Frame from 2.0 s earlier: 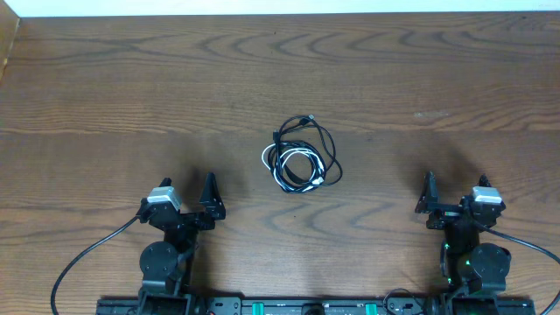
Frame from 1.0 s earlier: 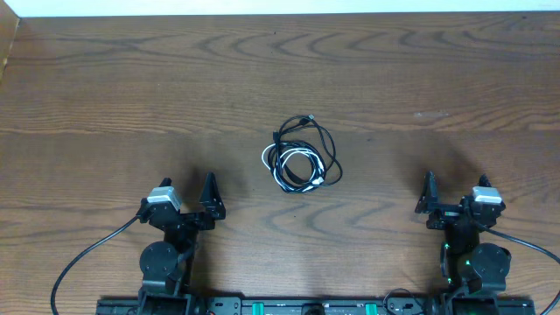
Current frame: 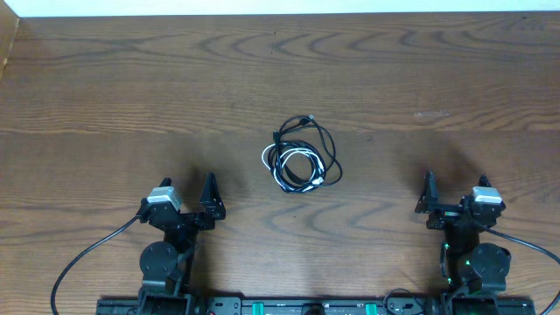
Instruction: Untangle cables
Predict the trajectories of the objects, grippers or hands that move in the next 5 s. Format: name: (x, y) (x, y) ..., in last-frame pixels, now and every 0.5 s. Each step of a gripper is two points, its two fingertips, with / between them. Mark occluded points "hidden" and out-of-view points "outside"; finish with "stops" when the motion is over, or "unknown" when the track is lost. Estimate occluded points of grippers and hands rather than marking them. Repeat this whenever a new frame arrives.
robot's left gripper: (171, 180)/(212, 176) (171, 180)/(212, 176) (171, 180)/(212, 176) (171, 183)/(212, 179) (164, 179)/(209, 172) (181, 174)/(225, 169) (201, 182)/(241, 177) (197, 191)/(237, 179) (218, 168)/(258, 159) (241, 169)/(280, 165) (248, 174)/(277, 171)

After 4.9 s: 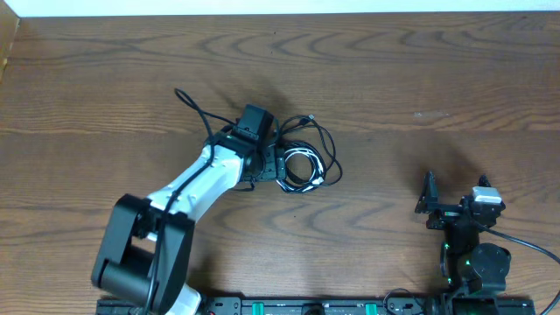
black cable: (304, 156) (304, 152) (296, 153) (288, 154) (278, 157) (277, 155) (280, 155) (290, 156) (307, 159) (326, 166) (332, 167)
white cable: (293, 167) (295, 164) (287, 163) (279, 162) (271, 165) (274, 158) (279, 156) (288, 160) (303, 164) (320, 166) (326, 166)
robot's left gripper: (245, 174)/(279, 170) (251, 170)/(280, 166) (272, 169)/(274, 169) (263, 160)/(265, 160) (257, 154)/(258, 154) (274, 142)/(276, 141) (279, 128)/(280, 128) (281, 142)/(282, 142) (325, 155)/(326, 155) (336, 159)/(337, 160) (329, 155)/(331, 155)
robot's right gripper: (429, 173)/(478, 177) (429, 173)/(478, 177) (429, 173)/(478, 177) (429, 173)/(478, 177) (429, 173)/(478, 177) (429, 173)/(478, 177) (429, 173)/(478, 177) (429, 173)/(478, 177) (429, 173)/(478, 177) (425, 173)/(473, 176) (386, 192)/(406, 185)

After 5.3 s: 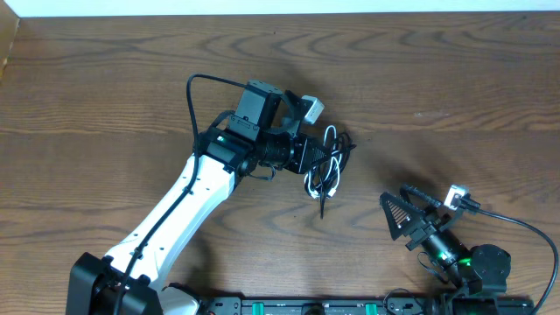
black cable: (331, 166) (324, 165) (319, 165) (320, 166) (324, 168) (332, 172) (340, 175) (348, 176) (355, 176) stops
white cable: (325, 165) (318, 163) (313, 162) (317, 163) (323, 164) (330, 167) (337, 170) (342, 172) (346, 174) (348, 173) (350, 171)
robot's left gripper: (329, 155)/(331, 155) (328, 155)/(329, 156) (312, 145)/(313, 144) (325, 144)/(326, 144) (327, 145)/(328, 145) (334, 152)/(335, 152) (345, 163)/(345, 163) (336, 155)/(337, 155) (234, 158)/(255, 152) (282, 172)/(299, 174) (305, 183)/(317, 187)
robot's right gripper: (383, 195)/(400, 188) (382, 195)/(399, 189) (381, 198)/(391, 193) (371, 203)/(380, 208) (340, 194)/(353, 193) (337, 187)/(351, 193) (340, 177)/(343, 180) (357, 173)/(357, 173) (371, 177)/(371, 177) (372, 180)/(372, 180) (369, 184)/(369, 184)

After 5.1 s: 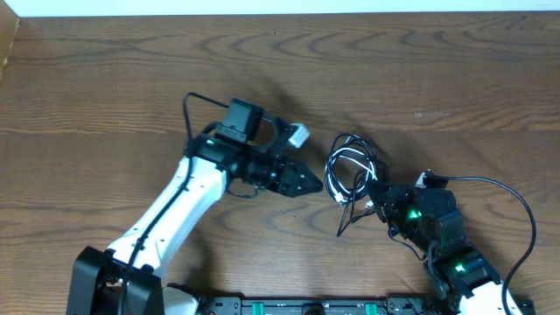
black cable: (357, 176) (359, 174) (343, 187) (344, 196) (341, 200) (328, 186) (316, 172) (315, 162) (342, 170) (348, 172) hidden
white cable: (351, 171) (355, 170) (342, 173) (343, 185) (345, 186) (337, 174) (329, 162) (331, 153) (352, 161) (358, 164) (347, 167)
robot's left gripper: (311, 184)/(323, 188) (332, 176)/(334, 176) (307, 154)/(332, 153) (311, 181)/(343, 190) (326, 191)/(328, 192) (306, 157)/(307, 157) (303, 168)/(304, 170) (302, 153)/(304, 155) (330, 174)/(332, 176) (331, 173)/(332, 175) (351, 186)/(353, 189)
robot's right gripper: (368, 184)/(368, 184) (366, 186)/(366, 186) (356, 192)/(356, 192) (359, 189)/(359, 189) (356, 191)/(356, 191) (361, 198)/(366, 204) (341, 182)/(357, 181) (345, 173)/(351, 186) (358, 152)/(358, 172) (361, 151)/(359, 165) (359, 158)/(359, 158)

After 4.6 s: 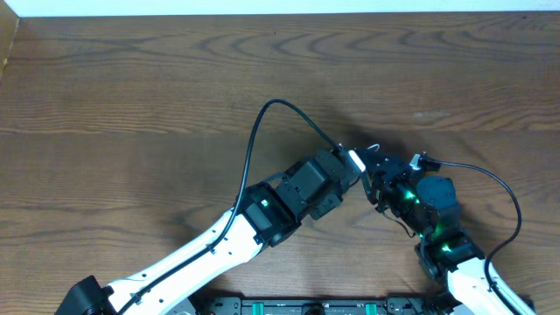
black cable: (348, 172) hidden (329, 214) (333, 207) (333, 203) (343, 196) (341, 189) (334, 181) (328, 171) (315, 164) (319, 173)
white cable: (358, 164) (346, 173) (342, 192) (345, 181) (348, 179) (357, 176) (358, 174) (357, 171) (355, 166) (328, 157) (341, 169)
robot's left gripper: (332, 174)/(333, 176) (353, 184)/(355, 187) (319, 146)/(320, 148) (318, 175)/(347, 210) (307, 199)/(344, 183) (300, 182)/(338, 196) (325, 184)/(354, 219) (328, 176)/(353, 204) (332, 176)/(334, 178) (312, 162)/(314, 164) (330, 178)/(331, 179)
robot's right gripper: (360, 152)/(359, 165) (359, 164)/(359, 164) (363, 183)/(363, 183) (363, 166)/(363, 166) (363, 164)/(363, 164) (375, 163)/(375, 163) (375, 162)/(375, 162) (374, 162)/(374, 162) (370, 175)/(370, 175) (358, 174)/(361, 182) (361, 160)/(362, 166)

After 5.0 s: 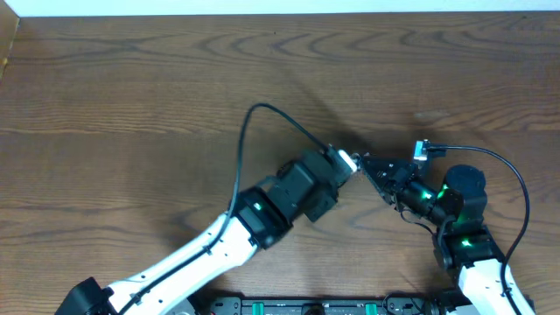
black cable: (319, 173) (308, 173) (309, 175) (313, 181) (315, 191) (286, 173) (306, 180) (308, 184) (310, 187) (309, 190) (314, 189)
white cable: (341, 169) hidden hidden (337, 168) (333, 170) (312, 155) (331, 165) (332, 165) (333, 166) (332, 170) (335, 172)
robot's left gripper: (330, 178)/(331, 179) (330, 175)/(331, 176) (339, 180)/(340, 181) (345, 183)/(347, 185) (354, 195)/(355, 197) (299, 151)/(300, 153) (320, 165)/(321, 167) (317, 165)/(318, 167) (330, 179)/(331, 181) (332, 182)/(333, 183) (306, 157)/(308, 158)
robot's right gripper: (361, 160)/(362, 166) (352, 171)/(353, 172) (350, 168)/(351, 173) (349, 161)/(350, 167) (355, 170)/(355, 170) (377, 169)/(379, 173) (348, 162)/(349, 168) (330, 165)/(331, 174) (325, 161)/(327, 170) (330, 165)/(330, 165) (342, 181)/(342, 181)

